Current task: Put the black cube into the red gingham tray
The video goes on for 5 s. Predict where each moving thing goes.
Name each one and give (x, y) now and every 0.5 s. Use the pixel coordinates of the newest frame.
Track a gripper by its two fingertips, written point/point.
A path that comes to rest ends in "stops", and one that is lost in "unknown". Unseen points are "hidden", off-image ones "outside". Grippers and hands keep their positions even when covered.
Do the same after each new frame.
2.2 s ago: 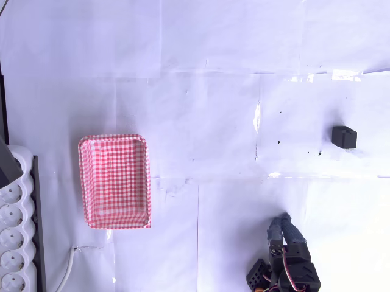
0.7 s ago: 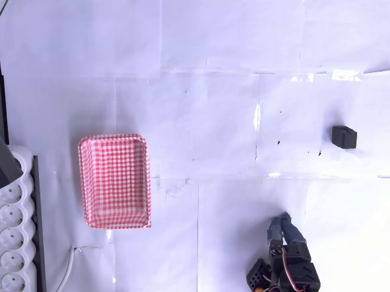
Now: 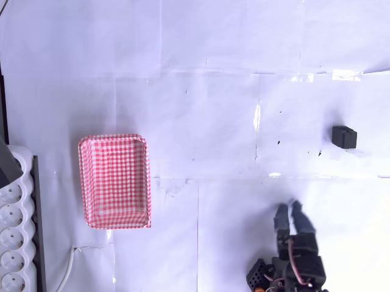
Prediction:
black cube: (344, 137) (344, 137) (344, 137) (344, 137) (344, 137) (344, 137) (344, 137) (344, 137) (345, 137) (341, 137) (286, 151)
gripper with blue-covered fingers: (283, 204)/(296, 201) (284, 181)/(335, 186) (292, 166)/(347, 173) (303, 147)/(358, 155) (306, 138)/(363, 145) (309, 129)/(365, 135) (308, 123)/(363, 129) (313, 119)/(362, 126) (327, 117)/(361, 124) (325, 120)/(351, 126) (271, 141)/(294, 140)

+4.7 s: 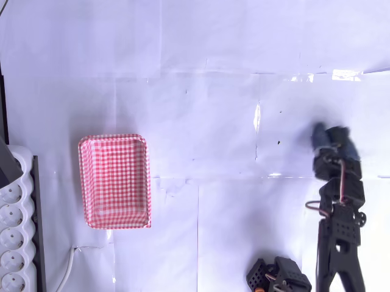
black cube: (337, 137) (252, 160) (168, 183) (116, 193) (115, 184) (113, 174) (113, 170) stops
gripper with blue-covered fingers: (319, 123)/(345, 128) (238, 153)/(261, 147) (157, 183)/(177, 166) (105, 206)/(125, 179) (97, 218)/(121, 182) (89, 230)/(117, 186) (155, 223)/(178, 191) (270, 205)/(283, 195) (287, 208)/(296, 203) (279, 216)/(288, 212) (277, 218)/(286, 214)

